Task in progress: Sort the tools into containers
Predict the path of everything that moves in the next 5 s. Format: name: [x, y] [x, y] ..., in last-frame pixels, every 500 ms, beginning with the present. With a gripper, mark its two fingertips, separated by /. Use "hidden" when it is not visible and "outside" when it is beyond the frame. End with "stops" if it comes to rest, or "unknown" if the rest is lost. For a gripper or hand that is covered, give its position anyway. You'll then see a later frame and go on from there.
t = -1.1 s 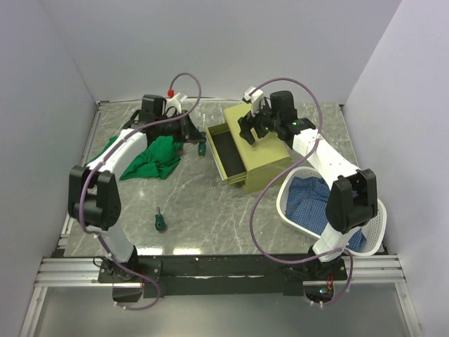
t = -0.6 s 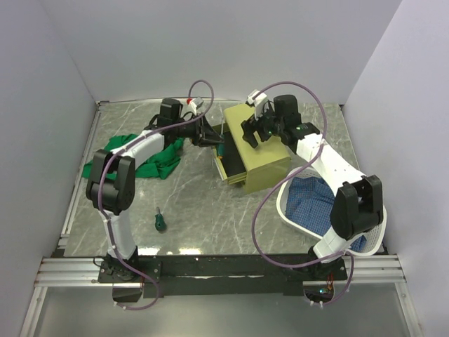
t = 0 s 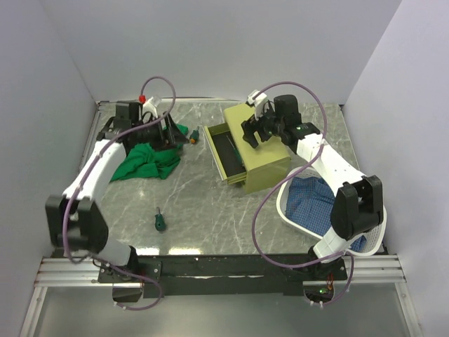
stubby green screwdriver: [159, 220] [159, 220] [159, 220] [159, 220] [159, 192] [184, 154] [221, 143] [225, 150] [223, 153] stops
robot's left gripper: [177, 146]/[189, 141] [155, 199]/[168, 205] [150, 216]/[163, 225] [155, 218]/[167, 225] [153, 219]/[156, 220] [188, 143]/[191, 143] [229, 145]/[230, 144] [225, 141]/[231, 135] [188, 111]/[200, 111] [185, 129]/[196, 132] [191, 133]/[200, 135]

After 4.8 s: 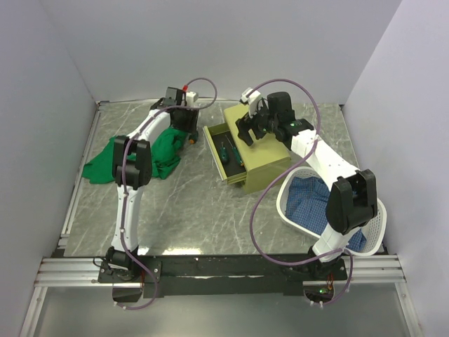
stubby green screwdriver with orange cap: [194, 136] [195, 140] [190, 143] [207, 134] [226, 151] [234, 158] [234, 159] hidden hidden hidden hidden
olive-green cabinet drawer: [229, 152] [229, 152] [229, 152] [229, 152] [229, 152] [229, 152] [233, 152] [243, 149] [247, 148] stops
robot's left gripper: [186, 130]/[197, 133] [195, 139]/[201, 140] [182, 147]/[188, 147] [206, 135]/[211, 134] [220, 152]/[225, 151] [218, 145]/[226, 144] [206, 153]/[206, 153] [226, 153]/[226, 153] [236, 157]/[237, 157] [237, 158]/[237, 157] [225, 159]/[226, 156]

